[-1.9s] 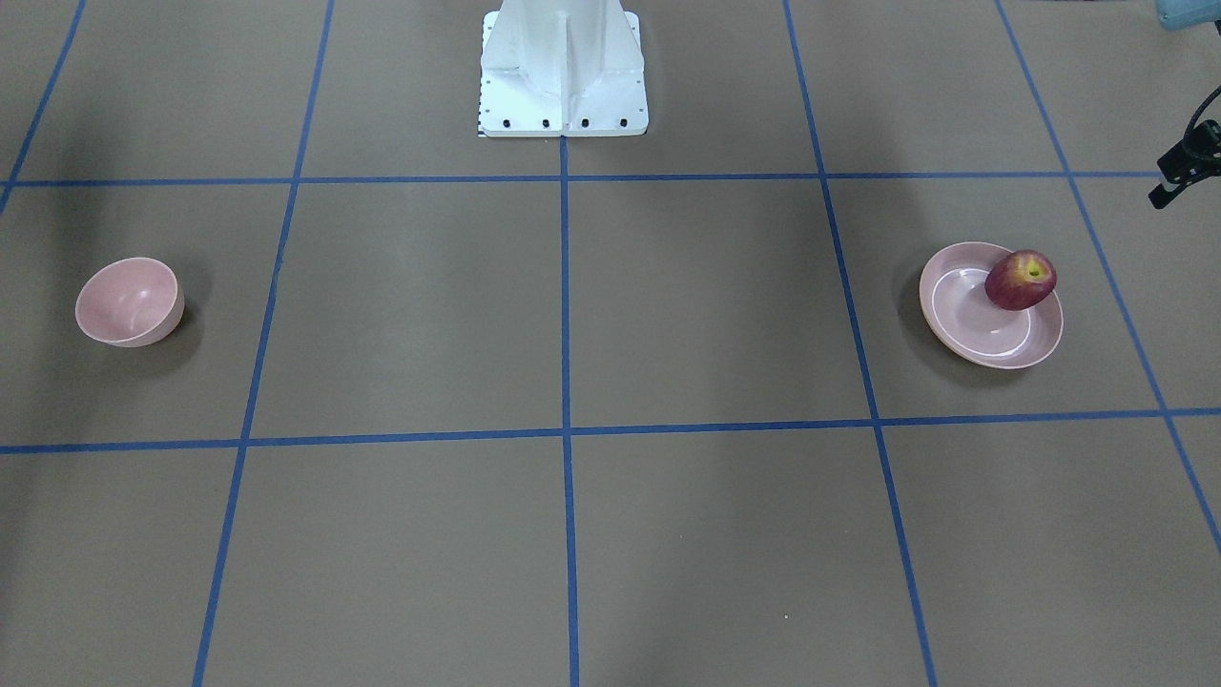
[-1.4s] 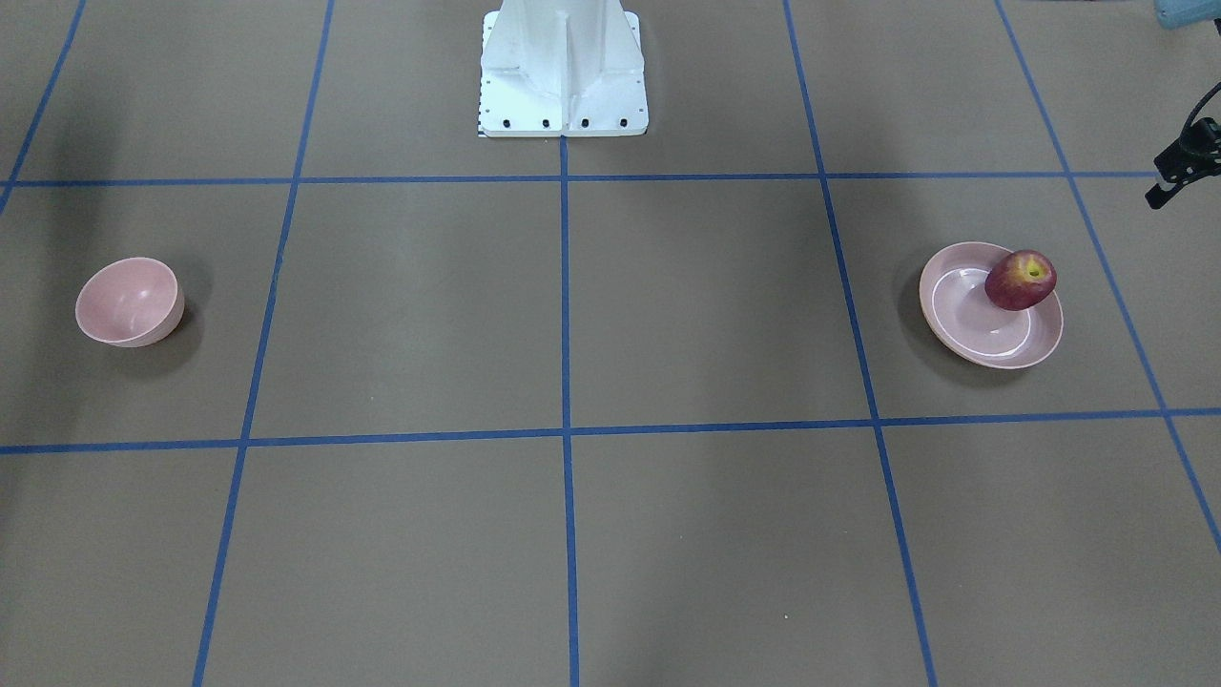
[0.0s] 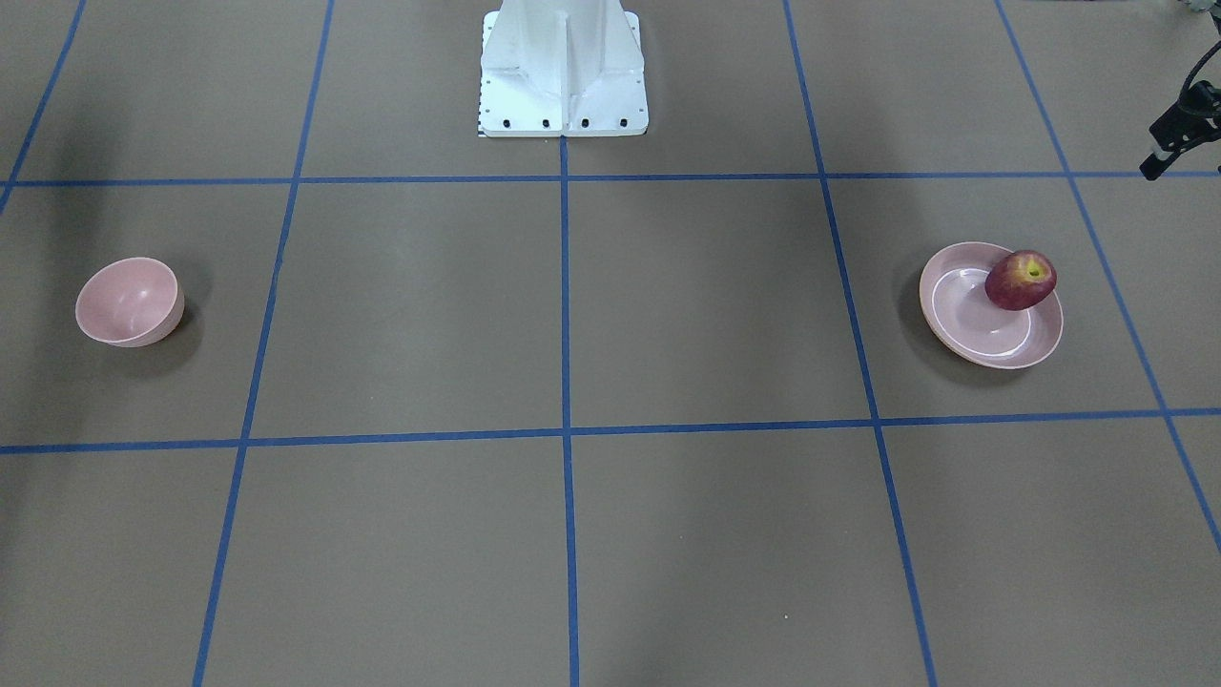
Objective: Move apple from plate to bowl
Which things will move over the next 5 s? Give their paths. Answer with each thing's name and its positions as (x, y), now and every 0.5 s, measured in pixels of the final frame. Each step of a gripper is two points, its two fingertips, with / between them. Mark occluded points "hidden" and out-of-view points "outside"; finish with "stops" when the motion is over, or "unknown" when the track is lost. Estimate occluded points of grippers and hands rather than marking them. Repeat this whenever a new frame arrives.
small pink bowl: (130, 302) (130, 302) (130, 302) (130, 302) (130, 302) (130, 302) (130, 302) (131, 302) (134, 304) (137, 305) (156, 304)
robot's right gripper: outside outside outside (42, 284)/outside (109, 283)/(38, 291) (106, 285)/(40, 290) (110, 292)/(44, 296) (123, 301)/(55, 306) (123, 305)/(59, 310) (106, 311)/(98, 312) (95, 298)/(93, 299)

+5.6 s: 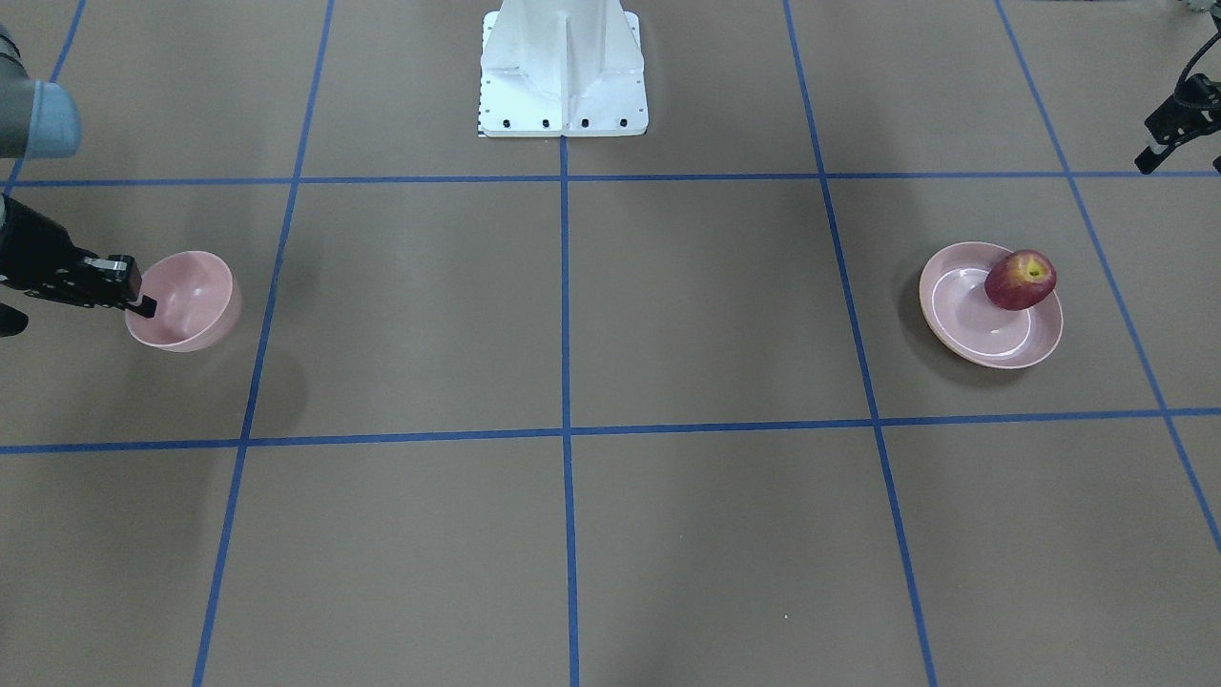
small pink bowl: (183, 302) (365, 309) (497, 319) (541, 342) (579, 383) (575, 393) stops
robot's left gripper: (1215, 173)/(1143, 170) (1215, 173)/(1143, 171) (1215, 173)/(1144, 172) (1216, 171)/(1144, 169) (1215, 167)/(1144, 166) (1214, 166)/(1144, 166) (1215, 185)/(1146, 186) (1143, 243)/(1075, 242) (1082, 270)/(1019, 269) (1063, 272)/(1001, 270) (1067, 279)/(1004, 277)
robot's right gripper: (151, 308)/(149, 309) (336, 311)/(333, 311) (464, 316)/(461, 316) (498, 333)/(495, 333) (537, 373)/(535, 372) (534, 378)/(520, 375) (450, 364)/(387, 347) (225, 289)/(151, 274) (94, 247)/(13, 240) (82, 246)/(2, 239) (82, 250)/(2, 244)

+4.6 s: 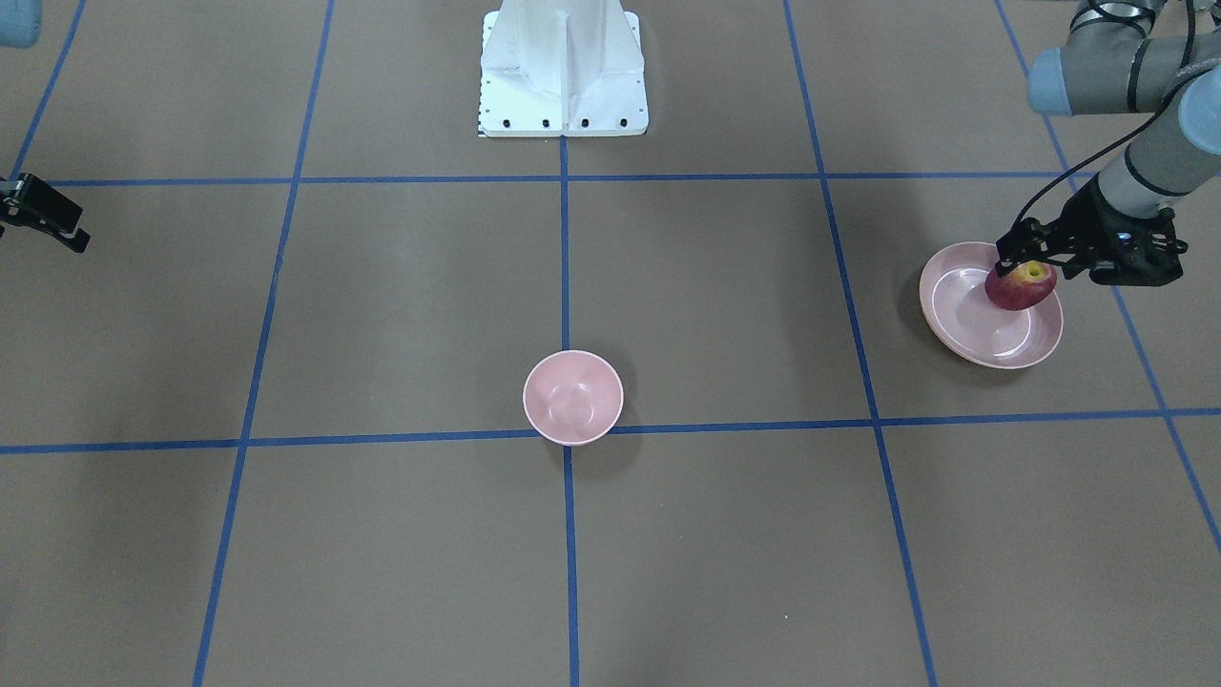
red apple: (1021, 279) (1021, 279) (1021, 279) (1021, 279) (1021, 279) (1018, 274) (1011, 263) (1004, 252) (837, 242) (704, 281) (579, 329)
robot's left gripper: (1062, 273)/(1000, 271) (1069, 281)/(1006, 280) (1069, 284)/(1006, 284) (1062, 288)/(1000, 288) (1059, 285)/(997, 285) (1053, 281)/(993, 281) (1044, 277)/(994, 277) (1032, 251)/(980, 250) (874, 234)/(815, 235) (693, 259)/(628, 263) (613, 317)/(548, 319)
robot's right gripper: (82, 246)/(2, 240) (82, 254)/(2, 248) (81, 266)/(3, 262) stops

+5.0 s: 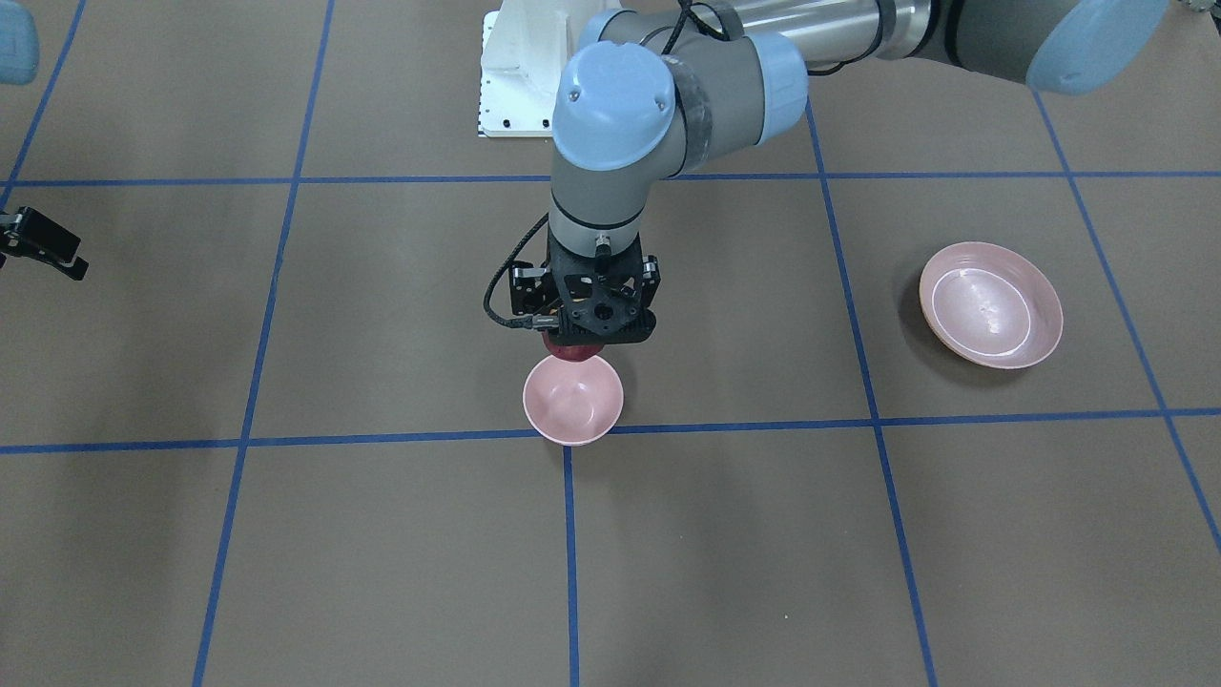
red apple: (574, 330) (558, 372) (561, 384) (566, 393) (570, 402) stops
robot's left gripper: (612, 319)/(547, 321) (588, 365)/(525, 371) (599, 381)/(539, 389) (601, 387)/(541, 394) (605, 387)/(545, 395) (608, 382)/(536, 391) (681, 346)/(606, 348) (930, 320)/(851, 306) (1169, 265)/(1088, 251) (1213, 240)/(1135, 235) (1204, 238)/(1128, 234)
robot's right gripper: (81, 273)/(3, 267) (80, 273)/(3, 267) (81, 273)/(3, 267) (81, 273)/(3, 267) (81, 272)/(4, 267) (80, 274)/(3, 268) (71, 275)/outside (14, 279)/outside outside outside outside

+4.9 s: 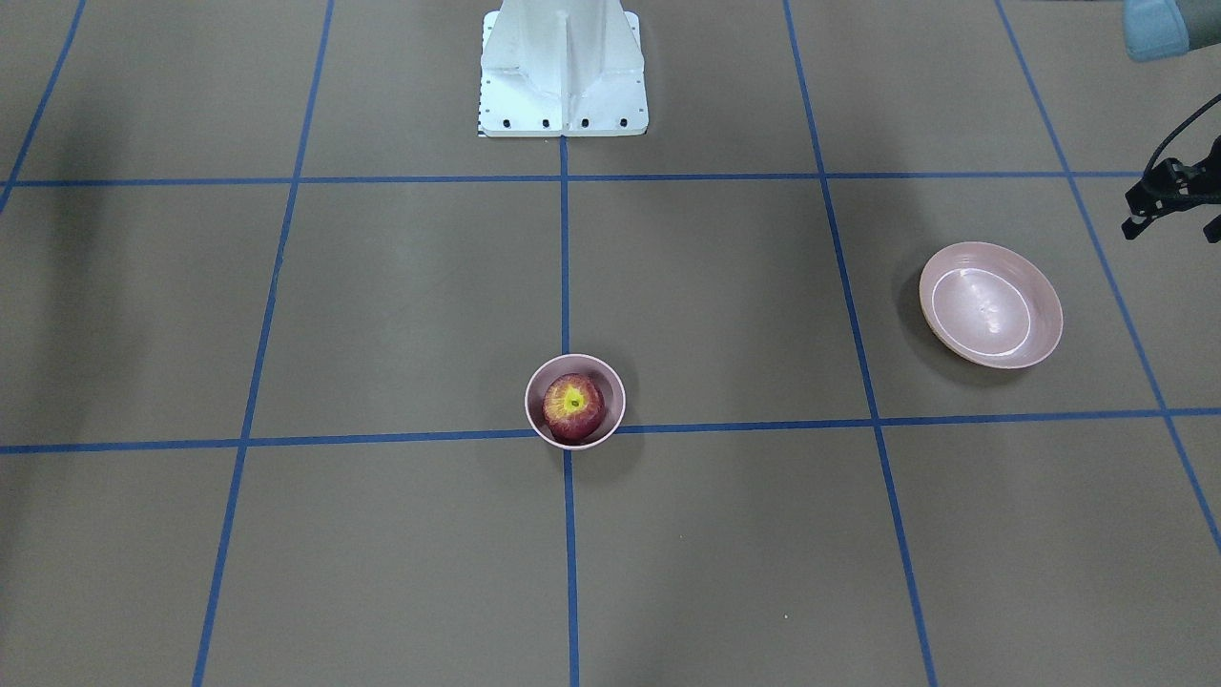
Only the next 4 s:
robot's left gripper: (1204, 238)/(1128, 234) (1203, 236)/(1127, 232) (1203, 233)/(1128, 226) (1187, 226)/(1116, 216) (1171, 221)/(1104, 208) (1172, 223)/(1105, 210) stops

